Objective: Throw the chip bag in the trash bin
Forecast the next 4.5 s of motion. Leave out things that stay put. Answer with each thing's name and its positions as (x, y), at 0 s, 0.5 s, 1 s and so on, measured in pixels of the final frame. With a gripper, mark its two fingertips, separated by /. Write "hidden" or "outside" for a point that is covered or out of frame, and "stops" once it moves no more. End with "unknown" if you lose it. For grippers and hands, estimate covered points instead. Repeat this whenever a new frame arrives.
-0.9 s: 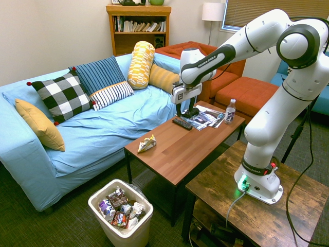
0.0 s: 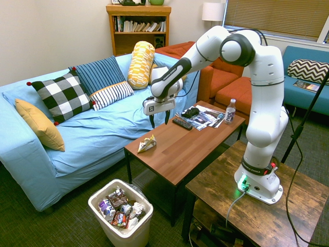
crumpled yellow and white chip bag: (147, 144) (147, 144) (147, 144) (147, 144) (146, 143) (146, 142) (140, 151) (132, 163) (124, 176) (119, 187)
robot gripper: (154, 128)/(166, 125) (148, 136)/(160, 132) (145, 141)/(159, 138) (145, 143)/(158, 140) (146, 141)/(155, 140) (148, 139)/(152, 139) (143, 147)/(146, 146) (133, 160)/(137, 158) (124, 172)/(127, 170) (119, 184)/(123, 181)

